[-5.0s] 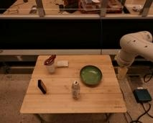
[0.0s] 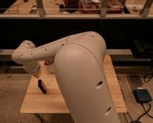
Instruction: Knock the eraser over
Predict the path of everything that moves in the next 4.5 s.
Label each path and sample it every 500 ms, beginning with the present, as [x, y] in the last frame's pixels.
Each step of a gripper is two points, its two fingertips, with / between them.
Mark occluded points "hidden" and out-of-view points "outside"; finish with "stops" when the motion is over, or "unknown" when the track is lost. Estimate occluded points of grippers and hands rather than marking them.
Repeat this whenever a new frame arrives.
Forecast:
robot's right gripper: [37, 77]/[35, 77] [42, 76]/[39, 76] [43, 77]/[40, 76] [46, 79]/[43, 78] [48, 84]/[46, 83] [50, 85]/[45, 83] [48, 85]/[43, 83] [48, 84]/[43, 82] [48, 84]/[42, 82] [42, 85]/[37, 84]

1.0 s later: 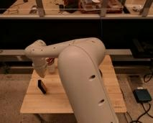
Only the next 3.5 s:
robot's right gripper: [43, 77]/[40, 76] [46, 79]/[43, 78] [48, 84]/[46, 83] [50, 85]/[45, 83] [48, 85]/[43, 83] [48, 84]/[43, 82] [48, 84]/[42, 82] [42, 85]/[37, 84]

